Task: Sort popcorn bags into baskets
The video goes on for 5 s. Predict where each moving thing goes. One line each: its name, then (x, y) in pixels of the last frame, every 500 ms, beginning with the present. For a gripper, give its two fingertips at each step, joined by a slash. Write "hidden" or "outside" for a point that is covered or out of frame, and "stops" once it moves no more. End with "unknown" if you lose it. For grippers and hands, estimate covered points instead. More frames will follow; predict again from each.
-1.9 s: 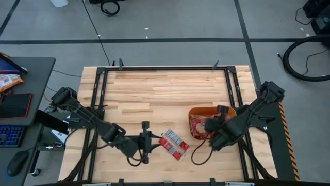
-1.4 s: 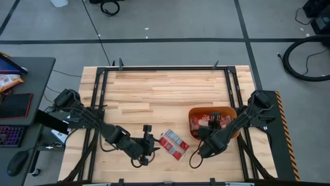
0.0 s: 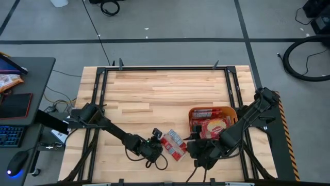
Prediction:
red popcorn bag B: (174, 145) (173, 144) (173, 143) (175, 144) (184, 149) (200, 142) (208, 125) (211, 123) stops
robot's left gripper: (161, 142)/(161, 142) (162, 143)/(162, 143) (166, 141)/(166, 141) (167, 143)/(167, 144) (163, 145)/(163, 149) (160, 148)/(160, 152) (161, 147)/(160, 152) (166, 144)/(165, 148) (164, 136)/(162, 140) (148, 124)/(147, 128) (135, 110)/(135, 114)
robot's right gripper: (184, 148)/(184, 139) (179, 152)/(179, 144) (175, 149)/(175, 141) (176, 146)/(176, 141) (183, 152)/(183, 150) (201, 144)/(201, 143) (212, 128)/(212, 127) (212, 118)/(212, 114) (209, 108)/(210, 102) (205, 104)/(205, 99) (204, 105)/(204, 100)

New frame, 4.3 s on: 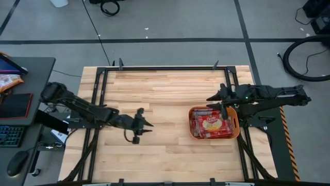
robot's left gripper: (154, 127)/(153, 132) (139, 116)/(140, 120) (129, 103)/(130, 107) (127, 103)/(128, 106) (129, 106)/(130, 110) stops
robot's right gripper: (206, 106)/(206, 100) (205, 103)/(205, 98) (203, 107)/(203, 102) (202, 107)/(202, 101) (203, 99)/(204, 94) stops

